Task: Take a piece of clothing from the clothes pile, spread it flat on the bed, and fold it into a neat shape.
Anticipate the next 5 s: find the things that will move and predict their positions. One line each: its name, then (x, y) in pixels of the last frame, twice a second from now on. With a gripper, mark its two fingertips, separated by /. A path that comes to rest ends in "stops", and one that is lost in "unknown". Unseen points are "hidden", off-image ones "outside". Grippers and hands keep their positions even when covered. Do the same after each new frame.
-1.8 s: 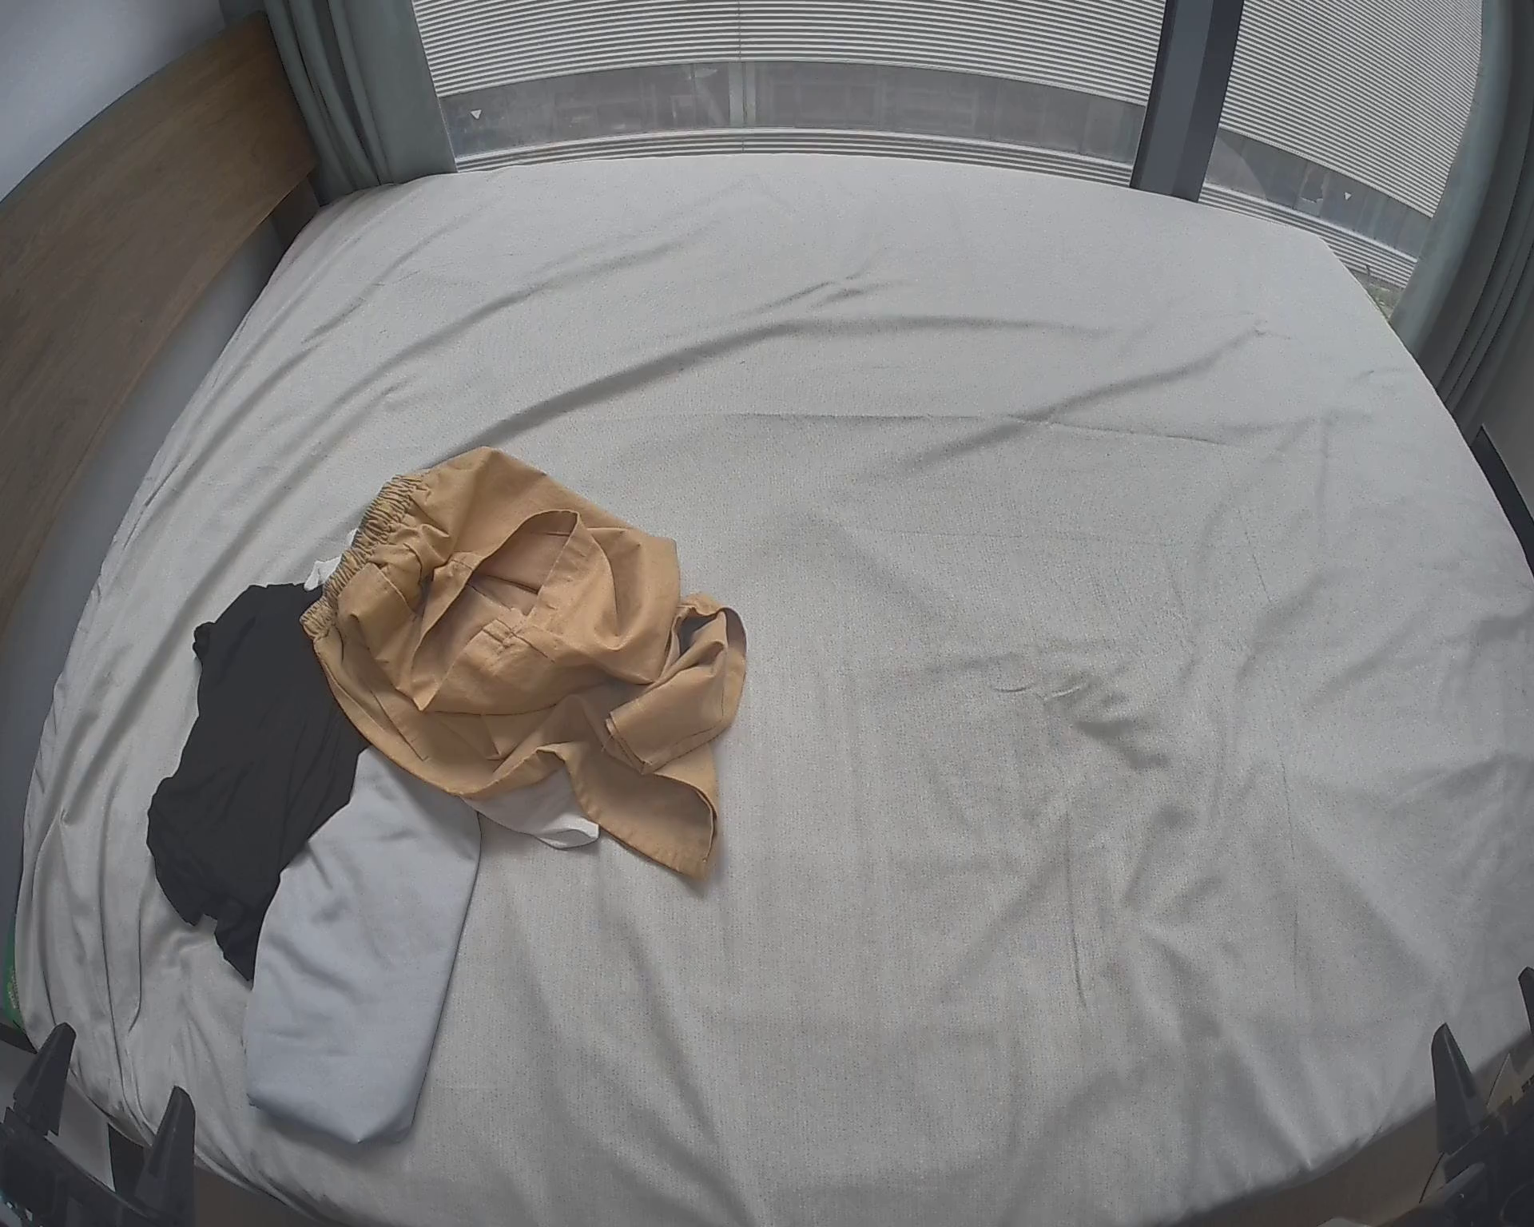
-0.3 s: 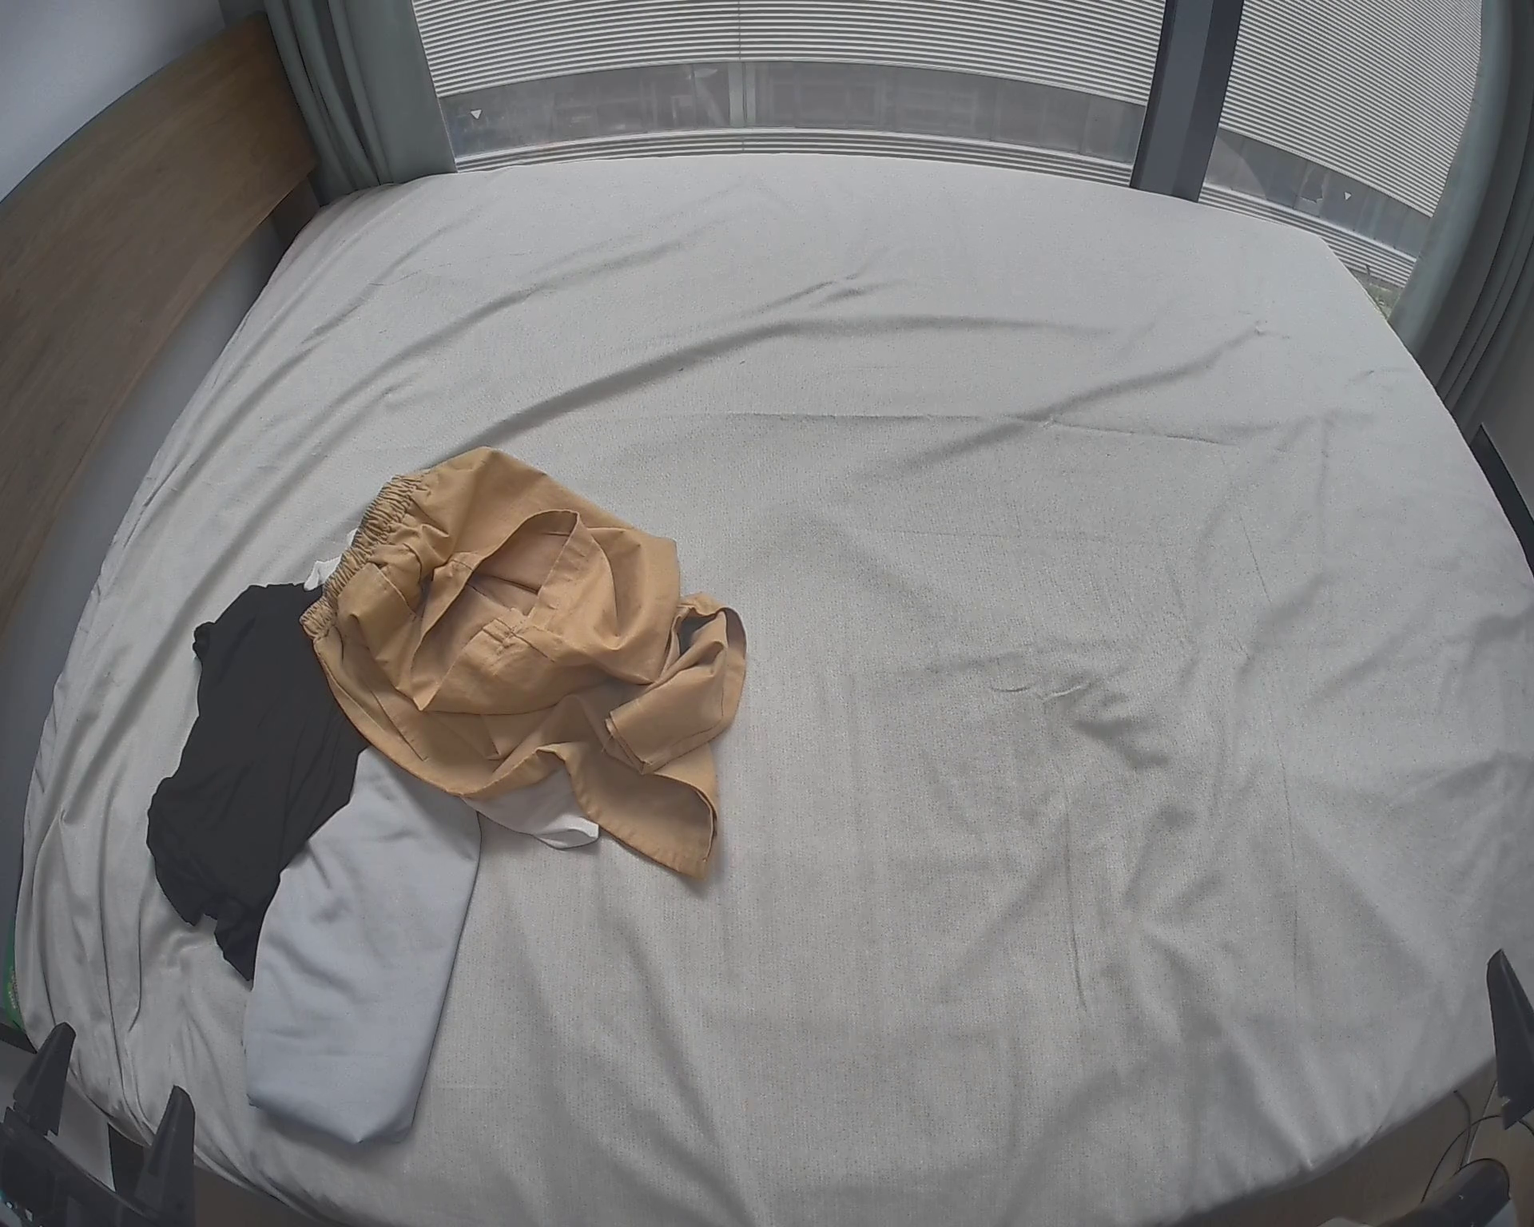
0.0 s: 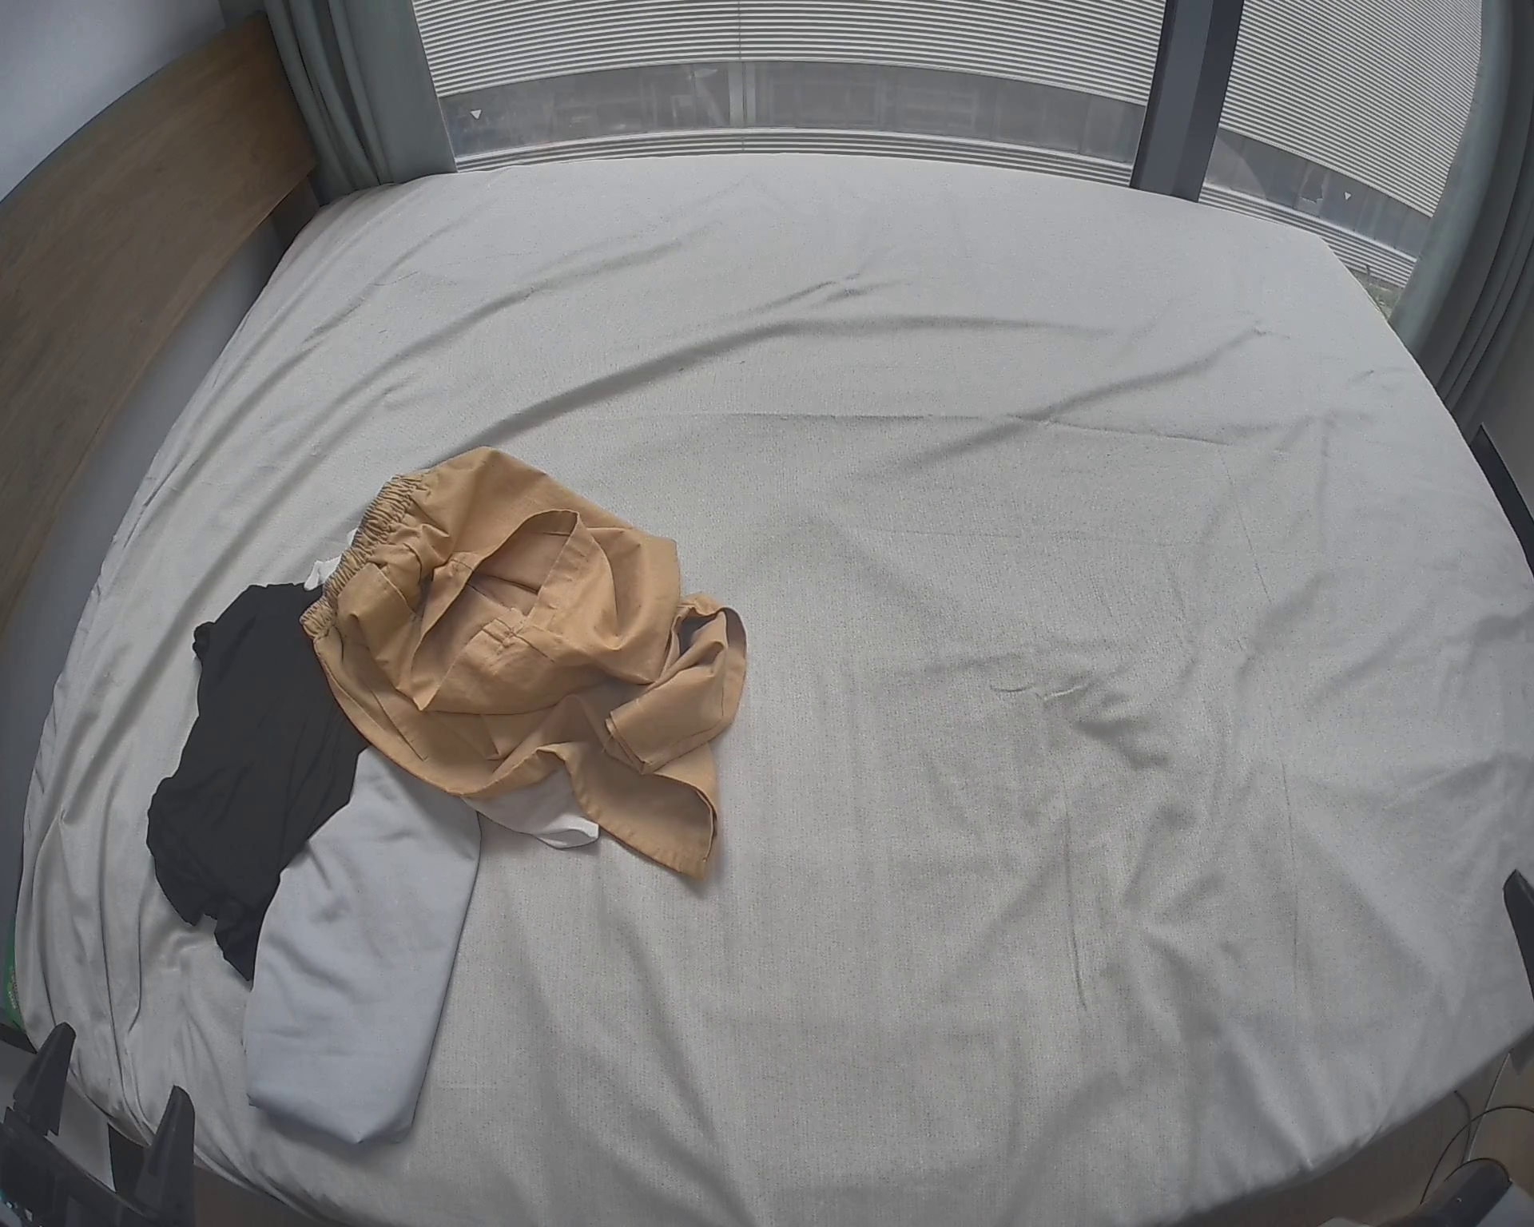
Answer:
robot's right gripper: (1517, 849)/outside (1432, 691)/(1485, 650) (1301, 625)/(1364, 618) (1112, 636)/(1203, 638) (944, 659)/(1060, 649) (799, 714)/(928, 693) (706, 754)/(832, 732) (660, 791)/(777, 769) (635, 818)/(749, 796) (637, 816)/(732, 799) (697, 821)/(703, 820)

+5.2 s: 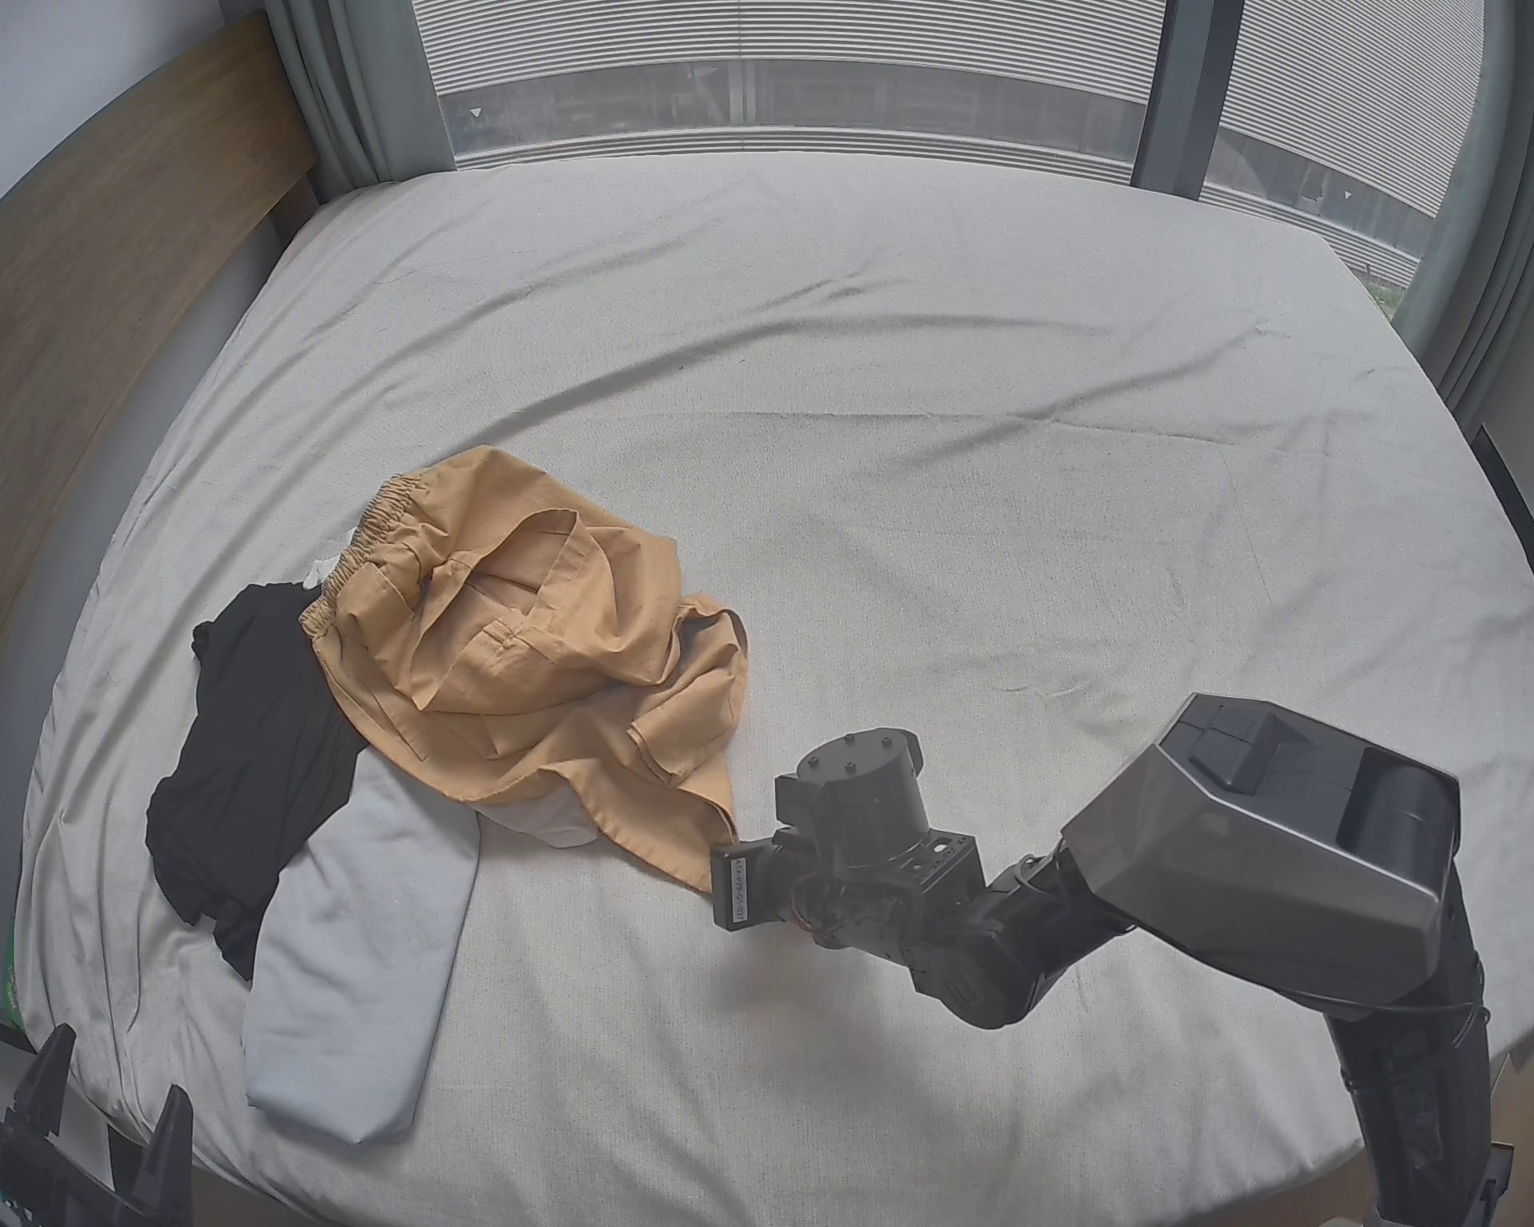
tan shorts: (534, 654) (554, 676) (582, 705) (614, 751) (656, 802) (710, 849) (766, 886) (816, 906) (861, 918) (883, 924) (887, 925)
robot's right gripper: (722, 844)/(727, 843) (756, 883)/(762, 881) (775, 933)/(781, 931) (817, 994)/(823, 992) (894, 1044)/(899, 1042) (996, 1083)/(1002, 1080) (1102, 1065)/(1107, 1062) (1162, 1033)/(1167, 1031) (1214, 1004)/(1218, 1002) (1236, 995)/(1240, 994) (1184, 970)/(1268, 940)

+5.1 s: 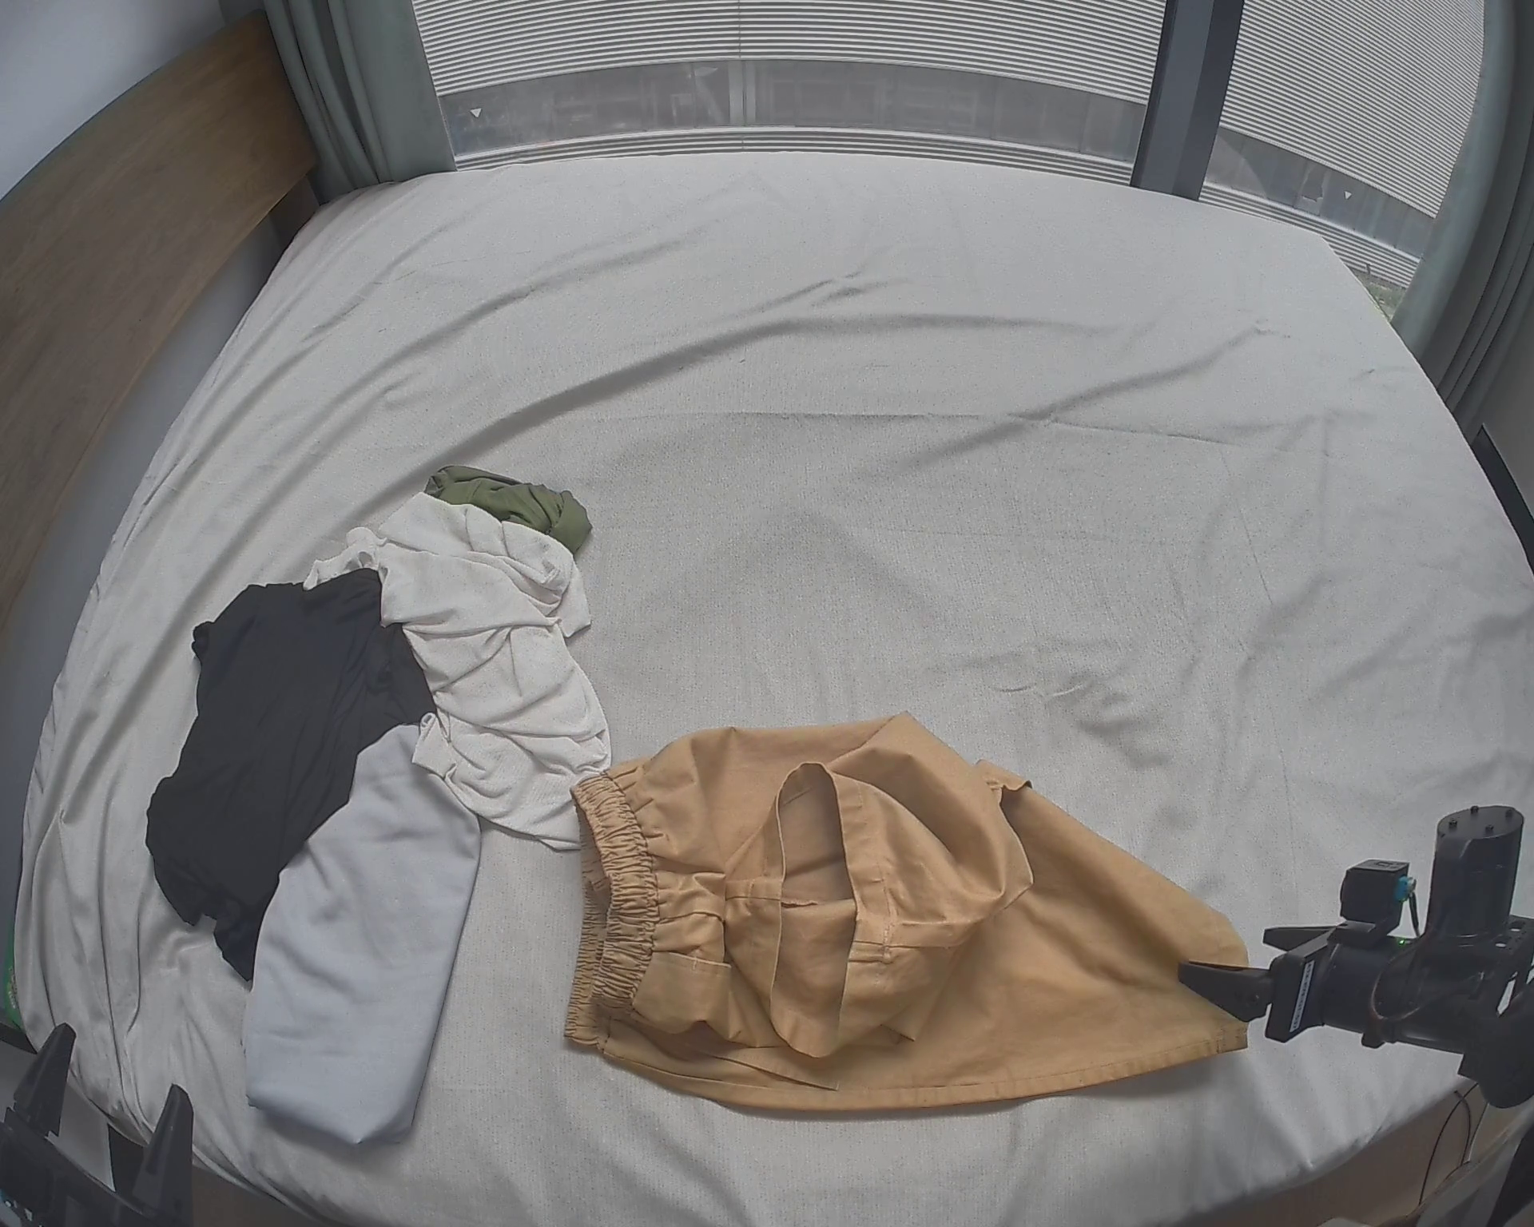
robot's right gripper: (1184, 957)/(1267, 923) (1116, 917)/(1191, 848) (1026, 920)/(1100, 818) (920, 963)/(996, 862) (790, 968)/(878, 876) (744, 940)/(836, 865) (731, 945)/(823, 875) (711, 934)/(803, 869) (749, 892)/(754, 889) (808, 898)/(813, 895) (817, 907)/(827, 899)

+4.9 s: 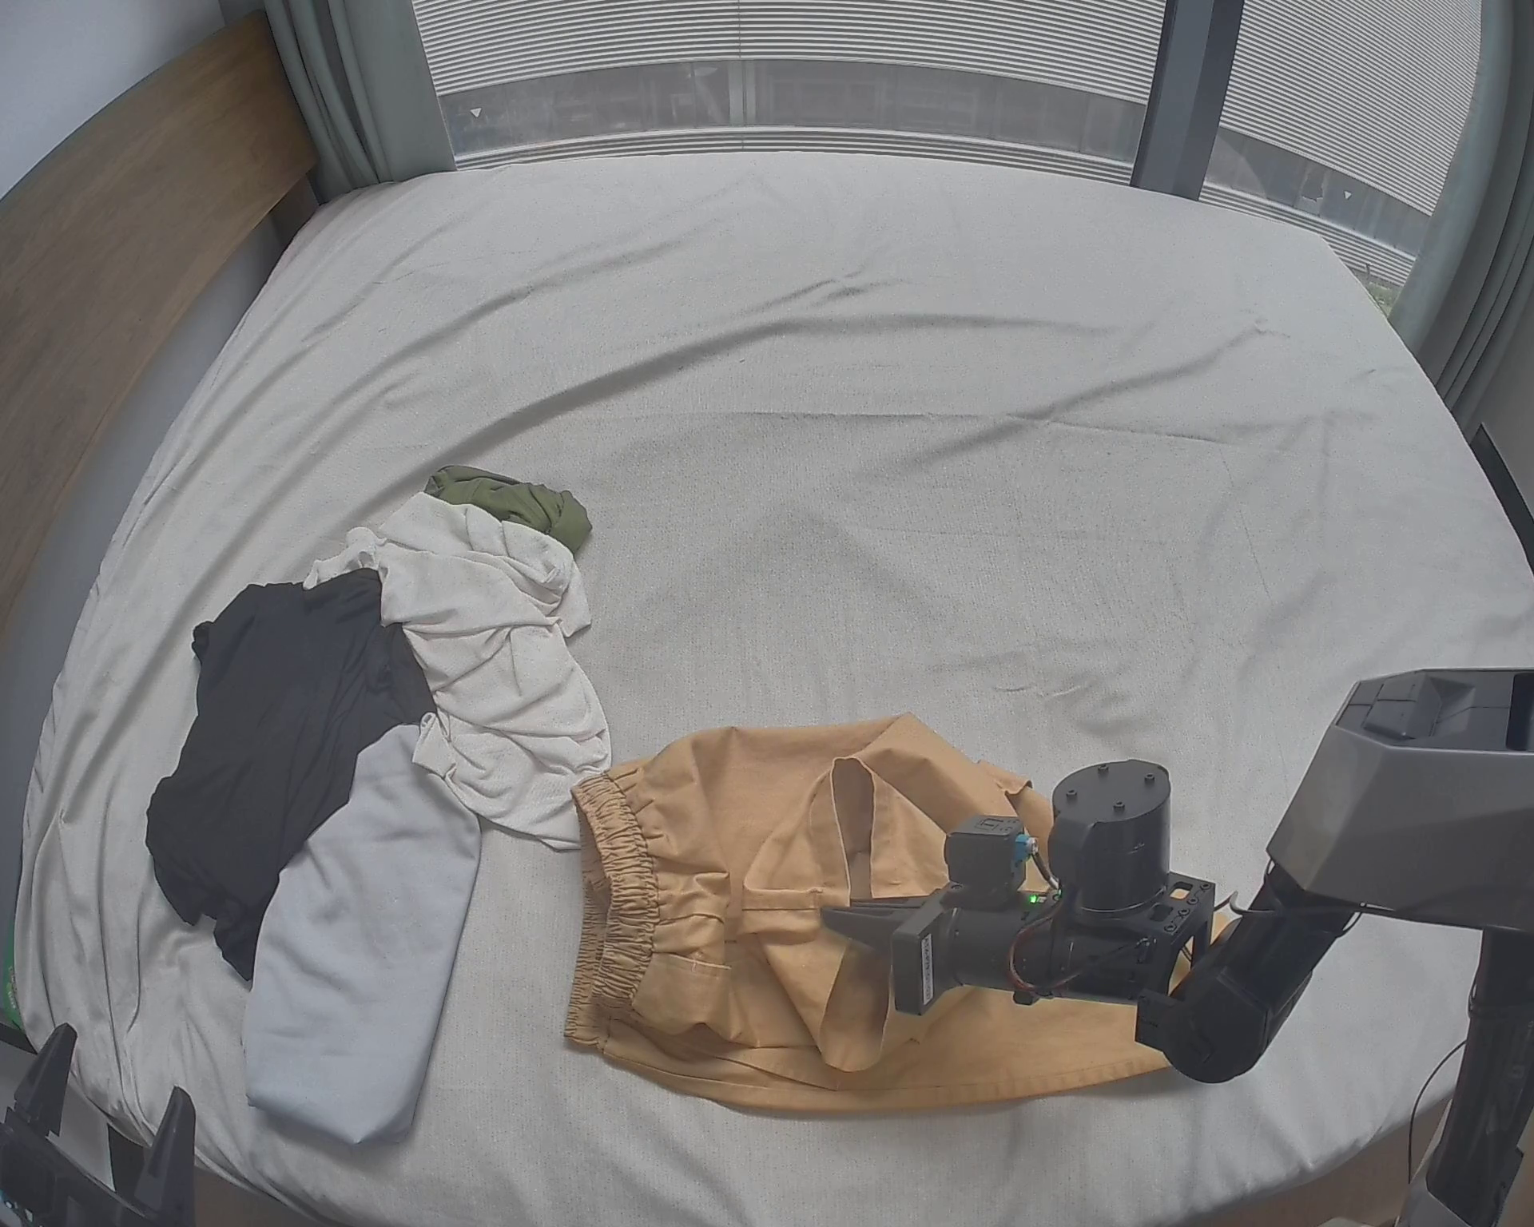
robot's right gripper: (825, 904)/(829, 901) (724, 919)/(816, 855) (708, 940)/(799, 875) (752, 905)/(757, 901) (771, 890)/(776, 887) (859, 868)/(864, 864) (984, 808)/(988, 806) (1060, 772)/(1063, 770) (1118, 740)/(1121, 738) (1146, 712)/(1149, 710) (1146, 712)/(1148, 710)

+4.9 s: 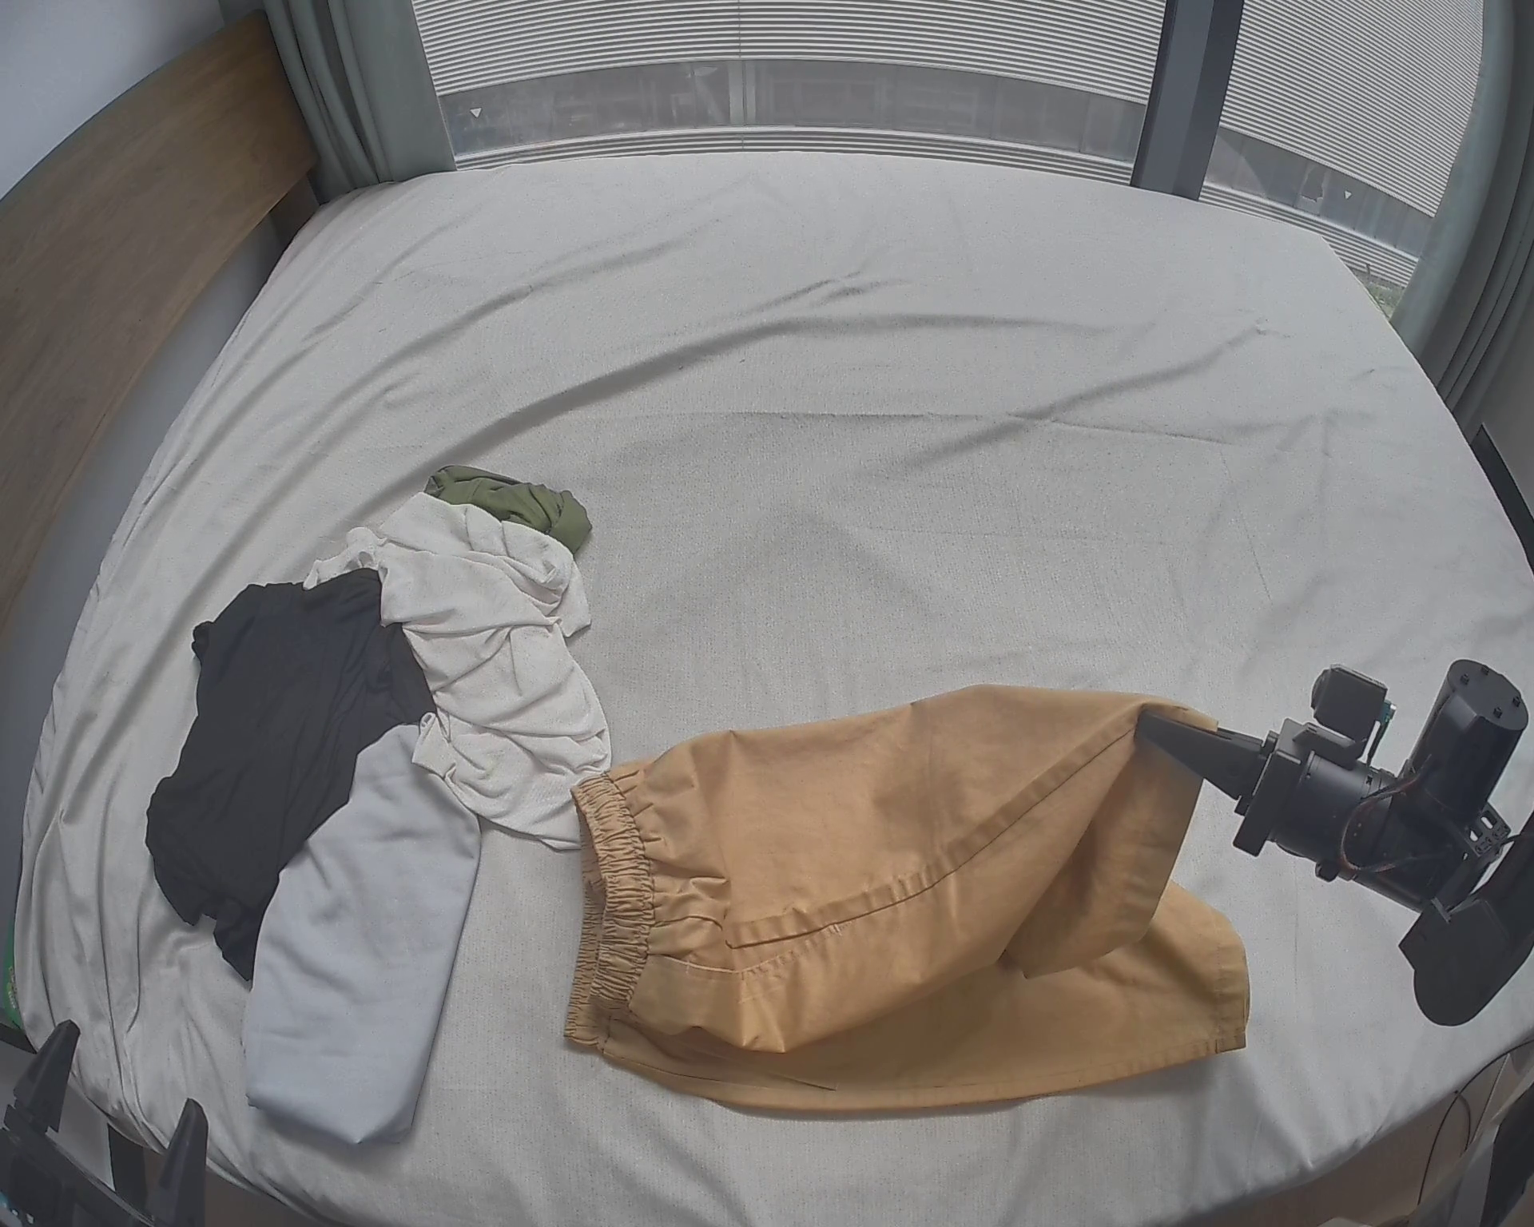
robot's left gripper: (74, 1023)/(190, 1101) (27, 980)/(135, 1064) outside (75, 543)/(142, 566) (269, 634)/(353, 662) (374, 783)/(446, 818) (443, 801)/(520, 841) (494, 861)/(574, 898) (542, 871)/(623, 915) (585, 911)/(670, 953) (608, 919)/(692, 957)
robot's right gripper: (1146, 712)/(1148, 711) (1146, 708)/(1148, 707) (1142, 711)/(1144, 710) (1154, 705)/(1156, 704) (1155, 741)/(1156, 740) stops

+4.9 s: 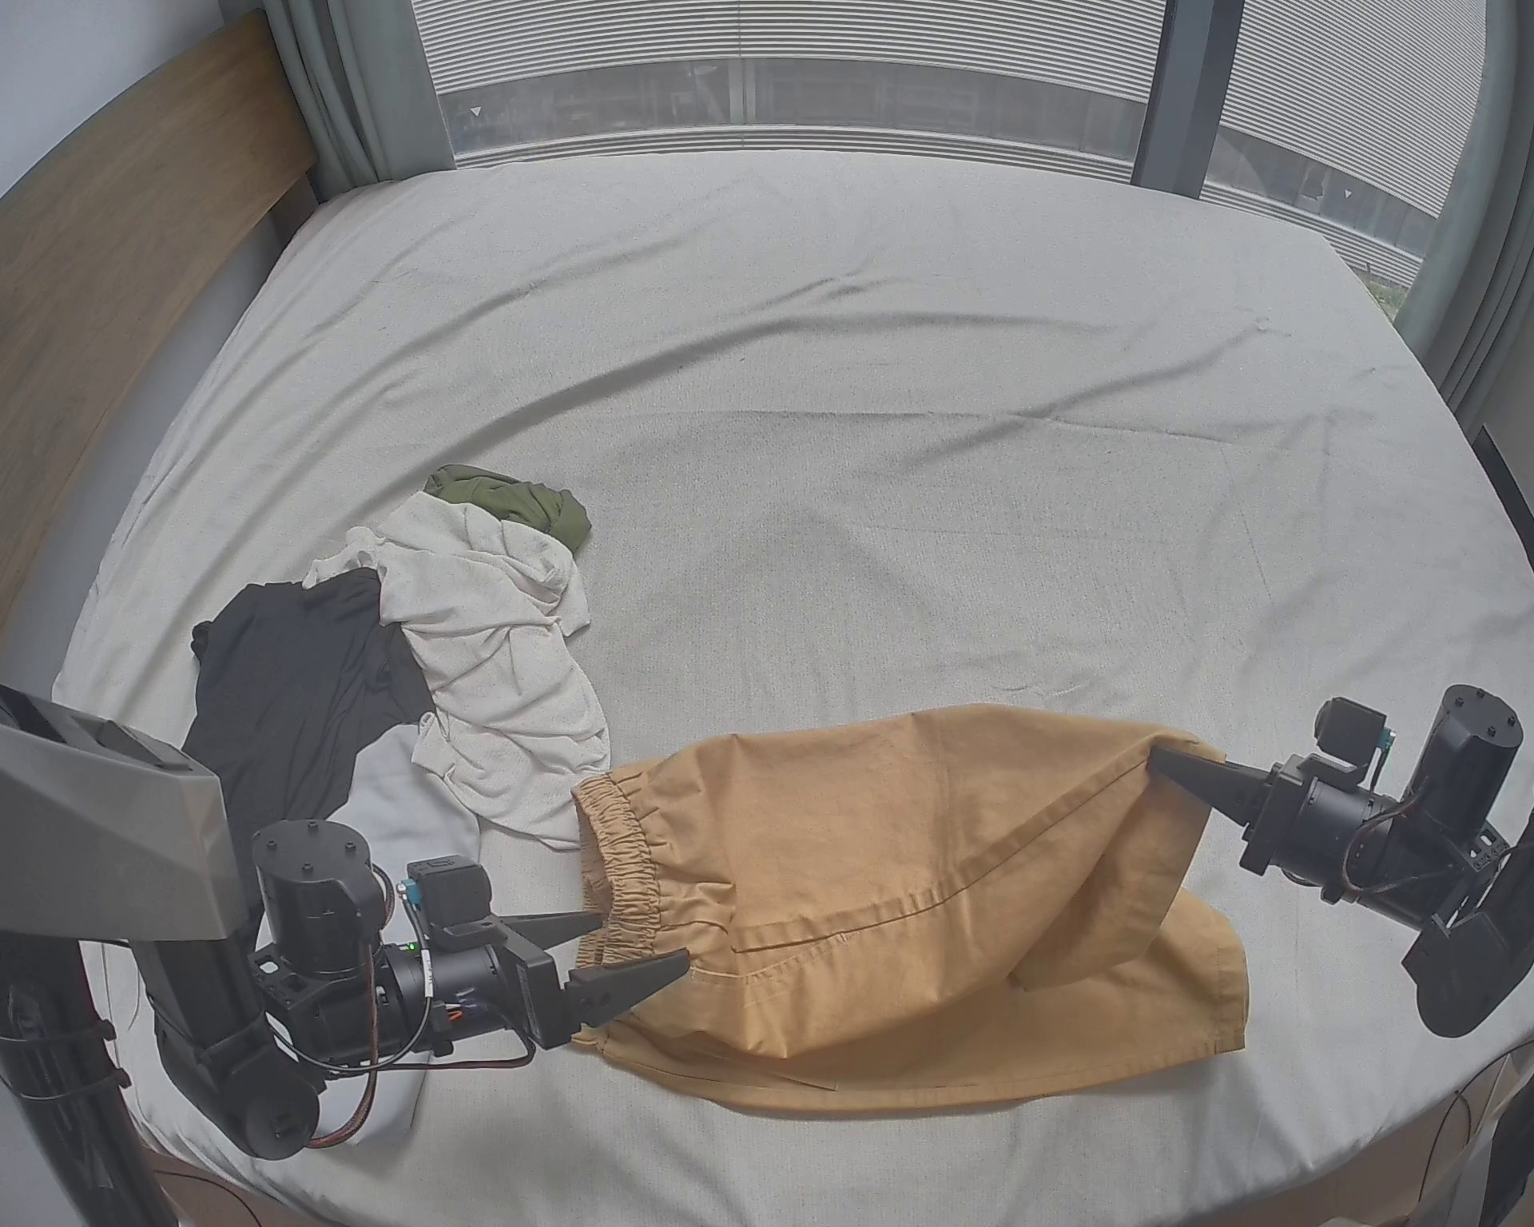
tan shorts: (908, 906) (908, 906) (908, 906) (908, 903) (908, 898) (908, 894) (910, 879) (911, 865) (913, 851) (913, 839) (913, 827)
robot's left gripper: (601, 917)/(685, 957) (632, 928)/(716, 966) (664, 942)/(748, 983) (698, 947)/(738, 967) (713, 945)/(718, 948) (674, 840)/(680, 843) (637, 769)/(642, 771) (606, 714)/(611, 716) (593, 703)/(599, 704) (582, 670)/(587, 672) (570, 643)/(575, 644)
robot's right gripper: (1158, 746)/(1160, 745) (1160, 745)/(1162, 745) (1159, 747)/(1161, 746) (1158, 748)/(1160, 747) (1160, 746)/(1162, 745) (1181, 720)/(1183, 720) (1205, 696)/(1208, 696) (1226, 671)/(1228, 671) (1250, 646)/(1252, 646) (1264, 623)/(1266, 623) (1282, 591)/(1284, 591)

